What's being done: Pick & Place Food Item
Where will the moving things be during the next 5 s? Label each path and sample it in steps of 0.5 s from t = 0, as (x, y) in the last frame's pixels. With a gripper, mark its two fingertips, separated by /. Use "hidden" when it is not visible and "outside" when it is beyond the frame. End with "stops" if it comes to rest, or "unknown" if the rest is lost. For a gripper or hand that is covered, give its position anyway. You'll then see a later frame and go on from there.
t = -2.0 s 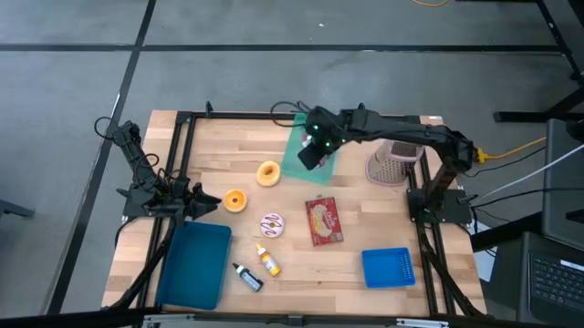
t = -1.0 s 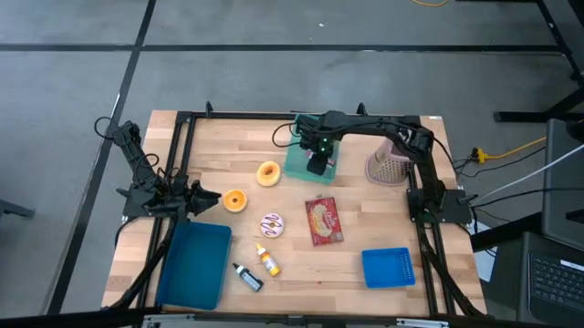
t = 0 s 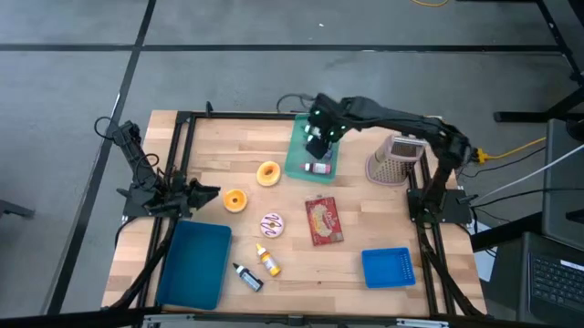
yellow paint bottle: (268, 261) (268, 261) (268, 261) (268, 261) (268, 261) (268, 261) (267, 261) (264, 258) hidden hidden (311, 123)
robot's left gripper: (220, 189)/(219, 192) (218, 192)/(215, 195) (219, 203)/(218, 211) (227, 210)/(228, 220) (213, 189)/(215, 198) (200, 180)/(201, 190) (198, 180)/(199, 190) (199, 177)/(200, 187) (200, 172)/(202, 181) (201, 166)/(203, 176) (197, 150)/(201, 158)
robot's right gripper: (314, 147)/(321, 139) (294, 170)/(302, 162) (280, 212)/(289, 207) (276, 241)/(285, 234) (263, 263)/(273, 256) (266, 271)/(278, 266) (266, 271)/(277, 266) (264, 267)/(269, 265) (248, 230)/(253, 229) (285, 162)/(290, 159) (314, 132)/(317, 128)

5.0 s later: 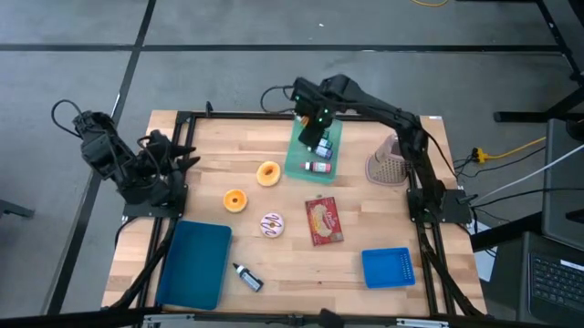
yellow paint bottle: (311, 123) (318, 148) (316, 151) (315, 155) stops
robot's left gripper: (197, 150)/(201, 158) (193, 142)/(199, 148) (192, 138)/(198, 144) (192, 138)/(198, 144) (192, 139)/(198, 146) (203, 169)/(206, 178) (223, 210)/(219, 221) (238, 235)/(233, 243) (245, 255)/(240, 264) (244, 263)/(239, 273) (245, 264)/(238, 276)
robot's right gripper: (314, 132)/(317, 128) (325, 152)/(326, 148) (323, 159)/(324, 154) (321, 165)/(323, 155) (313, 167)/(317, 158) (279, 130)/(286, 122) (266, 128)/(274, 122) (256, 133)/(264, 127) (256, 140)/(263, 131) (257, 143)/(262, 134) (257, 144)/(261, 135)

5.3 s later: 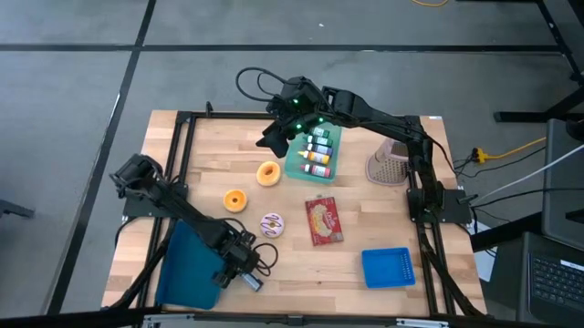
black paint bottle: (248, 278) (253, 275) (266, 267) (277, 258) (283, 249) (274, 196) (260, 171) (265, 164) stops
robot's left gripper: (244, 263)/(238, 274) (244, 264)/(240, 271) (254, 260)/(253, 262) (264, 255)/(263, 257) (269, 245)/(269, 248) (253, 195)/(253, 197) (245, 177)/(245, 179) (250, 169)/(250, 171) stops
robot's right gripper: (256, 144)/(261, 135) (256, 144)/(261, 135) (257, 141)/(262, 132) (262, 131)/(268, 121) (306, 98)/(314, 89) (315, 134)/(321, 123) (285, 166)/(288, 153) (270, 166)/(273, 153) (273, 169)/(275, 156) (274, 167)/(276, 154) (276, 172)/(277, 159)

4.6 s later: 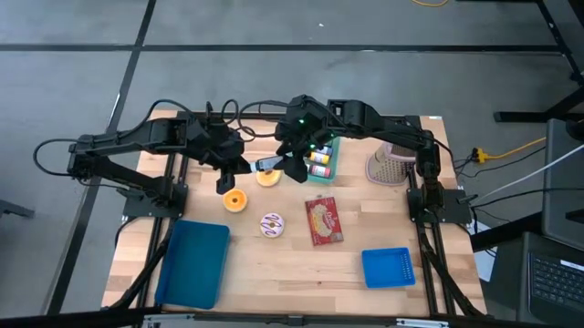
black paint bottle: (266, 164) (269, 163) (271, 161) (270, 160) (269, 160) (279, 152) (301, 145) (312, 156) (311, 161) (309, 166) (309, 170)
robot's left gripper: (251, 169)/(251, 171) (254, 166)/(254, 168) (255, 165)/(255, 167) (255, 166)/(255, 168) (255, 166)/(255, 168) (244, 145)/(246, 157) (214, 136)/(217, 147) (210, 138)/(214, 148) (212, 139)/(216, 149) (212, 138)/(216, 149) (216, 137)/(221, 147)
robot's right gripper: (274, 169)/(276, 156) (277, 173)/(278, 160) (276, 174)/(277, 161) (272, 172)/(273, 159) (272, 167)/(273, 159) (290, 157)/(292, 150) (306, 152)/(309, 146) (310, 168)/(313, 163) (310, 174)/(315, 168) (308, 178)/(316, 168) (268, 180)/(274, 171)

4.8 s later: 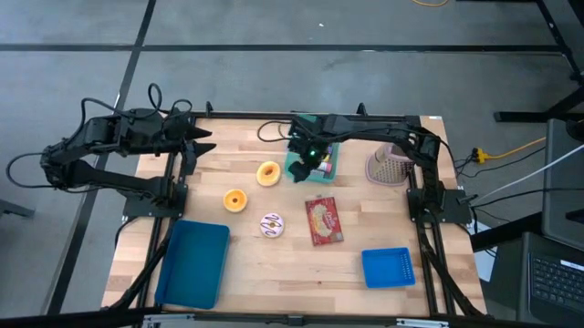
red snack packet: (324, 220) (324, 220) (324, 220) (324, 220) (324, 220) (324, 220) (324, 220) (323, 221) (318, 221) (309, 219) (274, 187)
robot's left gripper: (212, 135)/(217, 145) (222, 154)/(226, 162) (236, 174)/(238, 182) (238, 184)/(240, 191) (242, 176)/(244, 182) (237, 174)/(240, 181) (240, 173)/(243, 180) (240, 173)/(243, 180) (241, 177)/(244, 184) (246, 172)/(249, 180) (247, 157)/(250, 164)
robot's right gripper: (294, 183)/(302, 175) (239, 167)/(244, 155) (235, 195)/(243, 181) (294, 212)/(311, 204) (310, 220)/(324, 211) (327, 209)/(337, 204) (338, 220)/(348, 218) (329, 220)/(339, 220) (320, 219)/(328, 220) (316, 215)/(316, 215) (282, 188)/(282, 188)

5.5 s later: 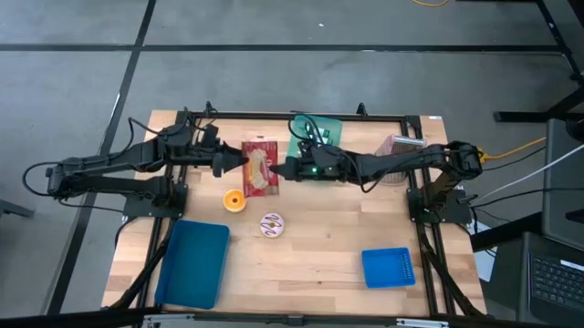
red snack packet: (260, 168) (257, 163) (257, 164) (247, 177) (224, 205) (199, 212) (185, 224) (180, 234) (190, 246) (198, 257) (196, 265)
robot's left gripper: (248, 154)/(250, 159) (249, 153)/(250, 157) (250, 154)/(250, 155) (246, 172)/(246, 173) (219, 194)/(219, 195) (194, 196)/(194, 197) (184, 215)/(184, 215) (181, 222)/(181, 223) (194, 235)/(194, 235) (202, 248)/(202, 249) (196, 253)/(196, 254)
robot's right gripper: (270, 167)/(270, 167) (268, 163)/(268, 163) (268, 163)/(268, 163) (267, 152)/(271, 150) (267, 150)/(272, 148) (267, 153)/(272, 150) (268, 154)/(272, 152) (268, 154)/(273, 152) (268, 155)/(272, 153) (267, 161)/(271, 158) (267, 164)/(271, 161)

